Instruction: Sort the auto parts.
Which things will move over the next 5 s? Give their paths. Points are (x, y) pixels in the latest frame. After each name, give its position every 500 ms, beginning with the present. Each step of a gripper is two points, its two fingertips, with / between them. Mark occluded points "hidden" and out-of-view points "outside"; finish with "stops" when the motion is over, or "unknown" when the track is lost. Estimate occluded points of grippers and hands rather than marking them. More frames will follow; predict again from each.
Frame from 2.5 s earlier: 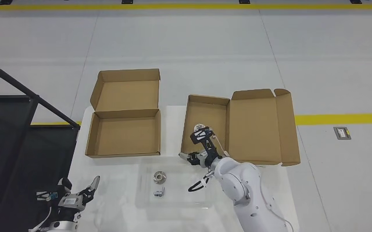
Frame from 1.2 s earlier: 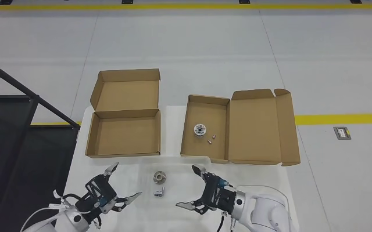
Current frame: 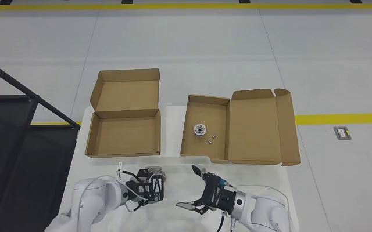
round metal flange: (160, 177) hidden hidden hidden hidden (160, 177) (159, 177) (158, 175) (123, 148) (117, 145) (113, 138)
robot's left gripper: (158, 164)/(158, 203) (158, 160)/(157, 196) (163, 164)/(161, 191) (162, 169)/(161, 186) (161, 169)/(160, 185) (162, 170)/(161, 183) (164, 174)/(163, 180) (163, 168)/(163, 174) (129, 146)/(131, 152) (122, 146)/(125, 152) (109, 131)/(112, 136)

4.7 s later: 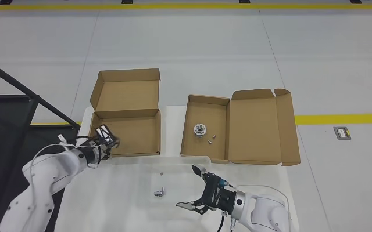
round metal flange: (113, 142) (113, 135) (118, 136) (121, 136) stops
robot's left gripper: (113, 138)/(116, 144) (113, 131)/(117, 135) (119, 131)/(122, 135) (120, 131)/(126, 138) (119, 124)/(127, 134) (127, 127)/(132, 141) (148, 159)/(147, 180) (146, 161)/(138, 203) (155, 169)/(145, 205) (163, 172)/(154, 200) (165, 177)/(156, 203)

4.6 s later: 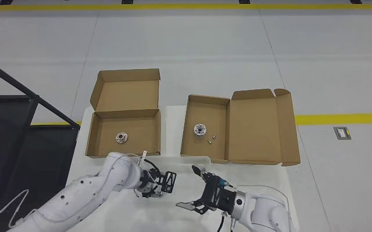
small silver metal fitting: (159, 193) (159, 193) (159, 193) (158, 188) (157, 182) (144, 164) (136, 153) (133, 147) (134, 139) (138, 137) (139, 140)
robot's left gripper: (164, 173)/(156, 200) (165, 177)/(156, 202) (164, 180)/(158, 200) (163, 182)/(161, 191) (163, 175)/(160, 185) (152, 156)/(151, 166) (137, 144)/(138, 153) (134, 144)/(136, 153) (133, 135)/(136, 142) (137, 137)/(140, 143) (137, 134)/(141, 142)

